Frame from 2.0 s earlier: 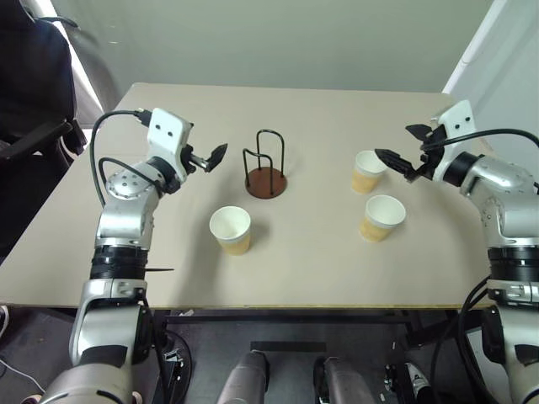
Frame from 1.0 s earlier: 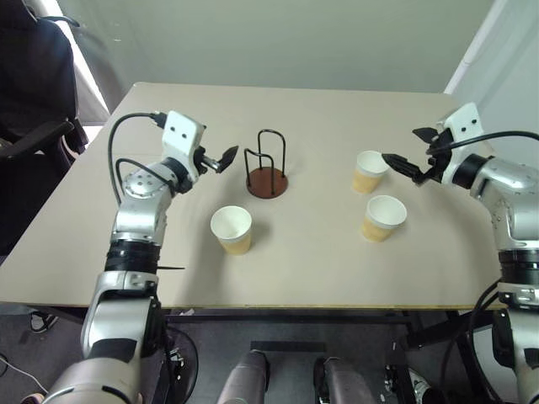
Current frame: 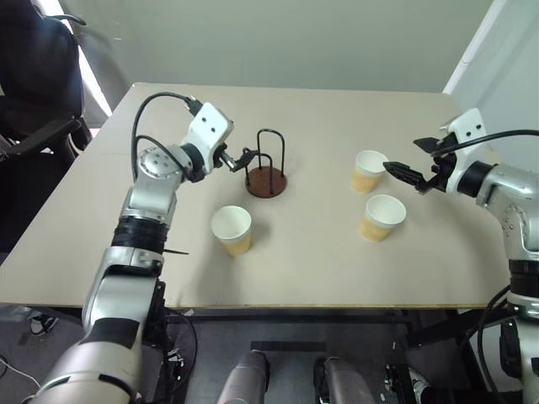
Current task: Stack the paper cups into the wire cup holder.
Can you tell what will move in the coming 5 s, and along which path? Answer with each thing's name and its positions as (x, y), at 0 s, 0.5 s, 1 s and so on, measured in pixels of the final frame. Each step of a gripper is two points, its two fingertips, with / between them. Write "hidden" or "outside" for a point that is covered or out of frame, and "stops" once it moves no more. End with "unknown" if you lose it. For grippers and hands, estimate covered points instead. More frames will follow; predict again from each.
wire cup holder with wooden base: (266, 169) (266, 169) (266, 169) (269, 169) (293, 180) (317, 201) (319, 217) (320, 222) (319, 225) (317, 231) (317, 232)
left gripper: (224, 137)/(257, 151) (219, 146)/(252, 159) (229, 151)/(261, 162) (251, 152)/(266, 162) (280, 165)/(284, 169) (305, 182)/(307, 187) (307, 196)/(309, 200) (310, 200)/(312, 204) (311, 203)/(312, 207) (311, 208)/(312, 213) (314, 204)/(317, 223)
right gripper: (413, 141)/(382, 163) (414, 141)/(383, 163) (416, 138)/(385, 159) (418, 137)/(387, 157) (423, 135)/(391, 156) (436, 136)/(402, 158) (438, 137)/(405, 160) (434, 141)/(405, 167) (432, 162)/(415, 195) (429, 170)/(416, 205) (428, 172)/(415, 208)

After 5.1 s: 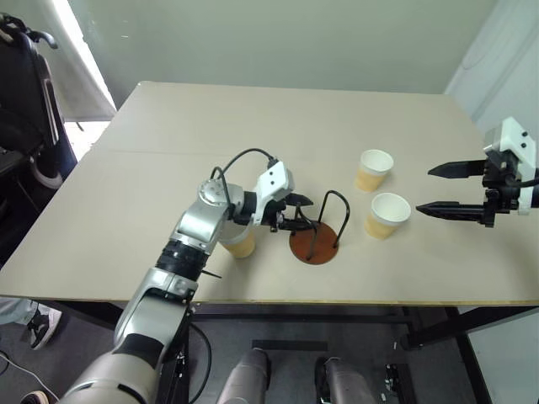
yellow and white paper cup: (370, 171) (370, 171) (370, 171) (370, 171) (370, 171) (370, 171) (370, 171) (370, 170) (370, 168) (355, 159) (331, 146)
left gripper: (314, 203)/(318, 226) (322, 199)/(327, 222) (320, 198)/(324, 222) (300, 201)/(299, 225) (282, 182)/(282, 207) (270, 136)/(276, 162) (273, 139)/(280, 164) (274, 140)/(281, 165) (274, 142)/(281, 166) (271, 146)/(276, 169) (270, 148)/(273, 172)
right gripper: (428, 173)/(415, 208) (429, 179)/(418, 215) (424, 189)/(416, 226) (410, 182)/(405, 221) (401, 151)/(392, 191) (390, 130)/(373, 164) (382, 144)/(372, 175) (376, 157)/(370, 178) (371, 166)/(368, 175) (359, 159)/(355, 166) (343, 142)/(337, 153)

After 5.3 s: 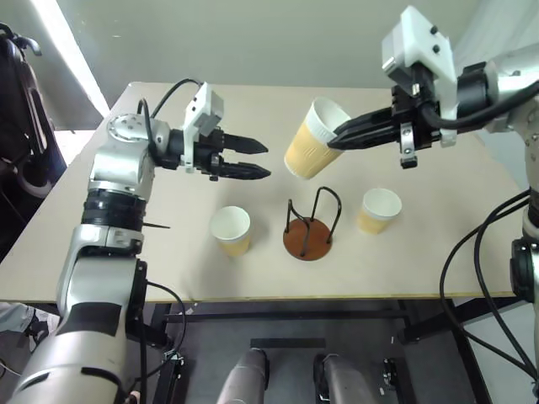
yellow and white paper cup: (317, 139) (324, 168) (319, 189) (320, 198) (321, 203) (321, 202) (322, 194) (319, 197) (308, 214) (305, 220) (305, 220)
left gripper: (269, 150)/(271, 173) (267, 150)/(270, 174) (267, 151)/(269, 174) (266, 150)/(269, 174) (266, 150)/(269, 173) (265, 153)/(267, 176) (260, 166)/(259, 189) (267, 173)/(263, 198) (266, 173)/(262, 198) (230, 181)/(224, 207) (227, 209)/(218, 236)
right gripper: (334, 132)/(327, 145) (336, 164)/(332, 174) (334, 187)/(329, 197) (329, 179)/(326, 217) (328, 182)/(324, 223) (333, 196)/(325, 216) (338, 197)/(329, 210) (332, 197)/(326, 211) (312, 192)/(313, 212) (343, 158)/(343, 180) (382, 142)/(380, 165)

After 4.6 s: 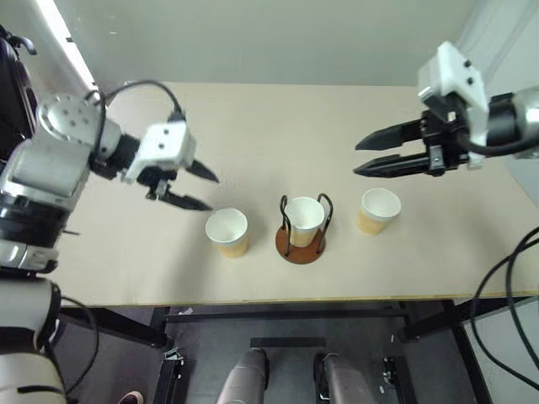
yellow and white paper cup: (232, 231) (232, 231) (232, 231) (230, 227) (236, 207) (253, 176) (287, 148) (311, 145) (319, 162) (318, 176) (315, 188)
left gripper: (220, 183)/(213, 210) (228, 215)/(219, 242) (234, 222)/(223, 247) (231, 240)/(232, 244) (236, 219)/(237, 223) (254, 189)/(255, 193) (288, 163)/(289, 167) (312, 161)/(312, 165) (319, 177)/(319, 182) (317, 191)/(316, 196) (312, 200)/(312, 205)
right gripper: (355, 148)/(353, 171) (388, 141)/(387, 163) (392, 146)/(391, 168) (388, 175)/(389, 198) (389, 173)/(390, 208) (383, 168)/(384, 218) (374, 168)/(373, 218) (373, 169)/(371, 220) (376, 169)/(372, 220) (382, 162)/(377, 213) (402, 137)/(392, 191)

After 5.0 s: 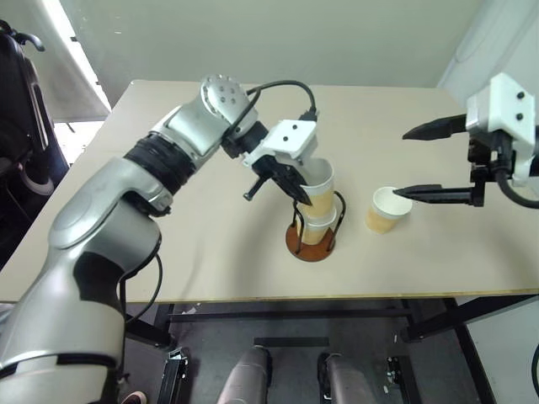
wire cup holder with wooden base: (312, 231) (307, 229) (304, 229) (302, 227) (299, 224) (297, 224) (296, 225) (296, 225) (292, 223) stops
yellow and white paper cup: (315, 220) (310, 220) (306, 220) (302, 219) (300, 216) (298, 217) (296, 217) (296, 217) (294, 215) stops
yellow and white paper cup: (315, 188) (310, 196) (307, 212) (304, 212) (302, 210) (299, 210) (297, 210) (297, 210) (295, 209) stops
yellow and white paper cup: (388, 210) (388, 210) (388, 210) (388, 210) (383, 206) (377, 200) (362, 178) (315, 141) (302, 159) (291, 183) (292, 177)
left gripper: (312, 200)/(312, 205) (308, 207)/(307, 214) (334, 178)/(318, 206) (281, 136)/(277, 165) (275, 156)/(271, 183) (260, 161)/(258, 188) (247, 165)/(247, 192) (250, 167)/(250, 194) (251, 167)/(250, 194) (249, 170)/(248, 197) (248, 172)/(247, 199)
right gripper: (402, 137)/(392, 191) (405, 138)/(397, 192) (406, 141)/(398, 194) (389, 185)/(387, 228) (386, 199)/(392, 237) (381, 199)/(379, 221) (370, 183)/(361, 196) (326, 146)/(314, 165) (312, 163)/(302, 180) (302, 186)/(294, 202) (304, 178)/(296, 196)

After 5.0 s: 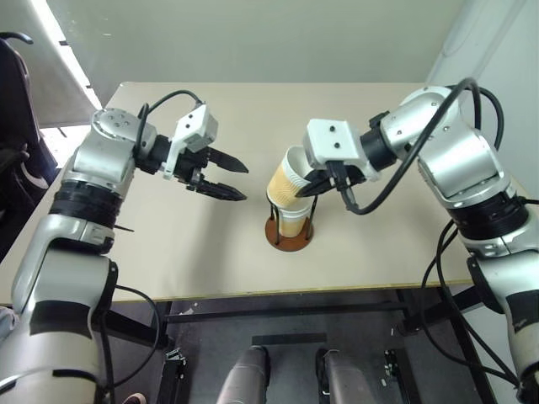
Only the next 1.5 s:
yellow and white paper cup: (292, 177) (292, 185) (292, 193) (291, 199)
left gripper: (248, 172)/(247, 199) (242, 158)/(246, 182) (236, 144)/(246, 165) (231, 133)/(245, 151)
right gripper: (304, 178)/(296, 196) (330, 157)/(318, 172) (356, 135)/(340, 147) (376, 118)/(358, 128)

